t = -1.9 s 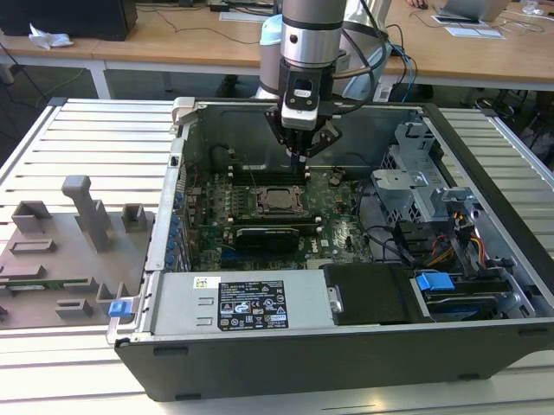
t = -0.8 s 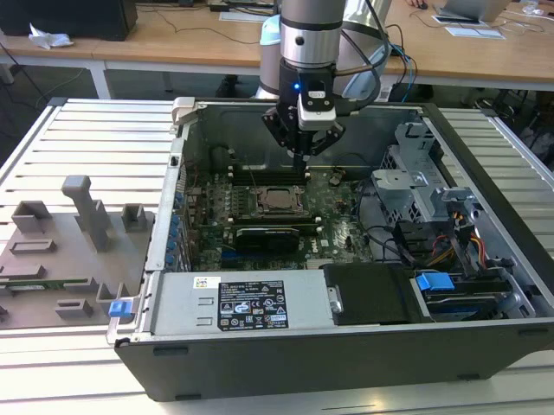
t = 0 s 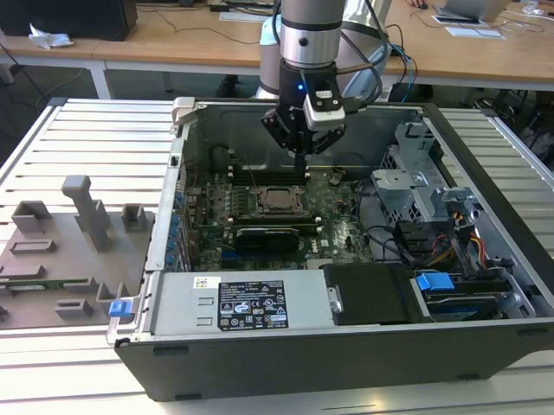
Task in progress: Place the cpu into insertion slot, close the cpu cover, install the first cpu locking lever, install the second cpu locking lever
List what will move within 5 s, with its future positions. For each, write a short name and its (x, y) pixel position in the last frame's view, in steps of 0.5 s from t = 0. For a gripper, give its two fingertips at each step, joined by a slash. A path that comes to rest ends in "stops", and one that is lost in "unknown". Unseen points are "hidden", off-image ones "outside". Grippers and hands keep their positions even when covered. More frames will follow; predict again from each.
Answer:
gripper: (300, 170)/(300, 170) (301, 170)/(300, 170) (301, 170)/(301, 170) (301, 170)/(301, 170) (302, 169)/(302, 169) (302, 169)/(302, 169) (302, 168)/(302, 168) (293, 169)/(293, 169) (290, 169)/(289, 169) (282, 169)/(282, 169) (271, 169)/(271, 169)

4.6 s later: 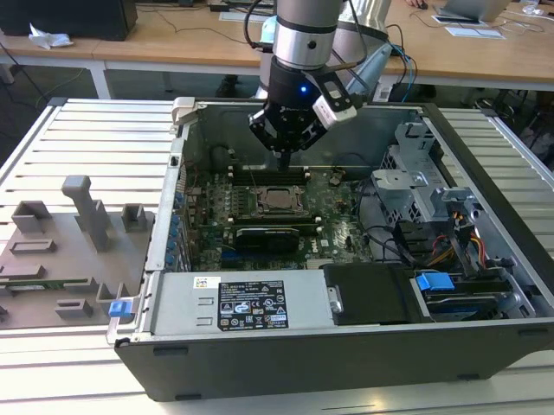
gripper: (280, 169)/(280, 169) (267, 169)/(267, 169) (259, 169)/(259, 169) (256, 169)/(256, 169) (253, 168)/(252, 168) (251, 167)/(250, 167) (250, 164)/(249, 164) (243, 162)/(242, 162) (240, 160)/(240, 160) (240, 161)/(240, 161) (247, 163)/(247, 163)

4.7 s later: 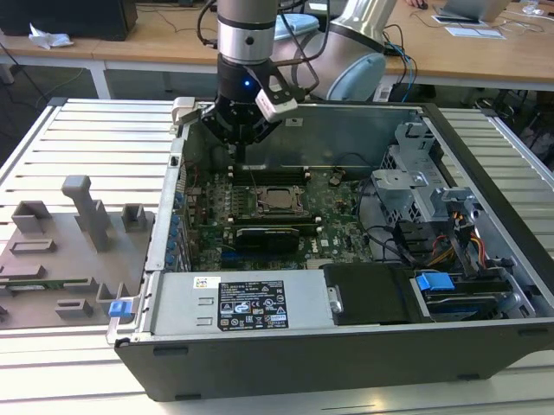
metal cpu locking lever: (253, 176) (256, 176) (263, 176) (274, 179) stops
gripper: (241, 162)/(241, 162) (252, 163)/(251, 163) (258, 163)/(258, 163) (262, 165)/(262, 165) (262, 167)/(262, 167) (262, 169)/(262, 169) (262, 170)/(262, 170) (262, 172)/(262, 172) (262, 177)/(261, 177) (266, 178)/(266, 178) (271, 178)/(271, 178)

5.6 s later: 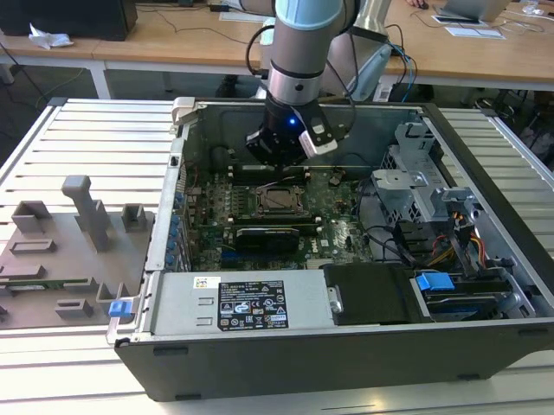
gripper: (276, 179)/(276, 179) (282, 181)/(282, 181) (284, 183)/(284, 183) (286, 185)/(285, 185) (286, 185)/(286, 185) (286, 186)/(286, 186) (287, 187)/(287, 187) (288, 186)/(287, 186) (288, 183)/(288, 183) (289, 193)/(288, 193) (289, 198)/(289, 198)

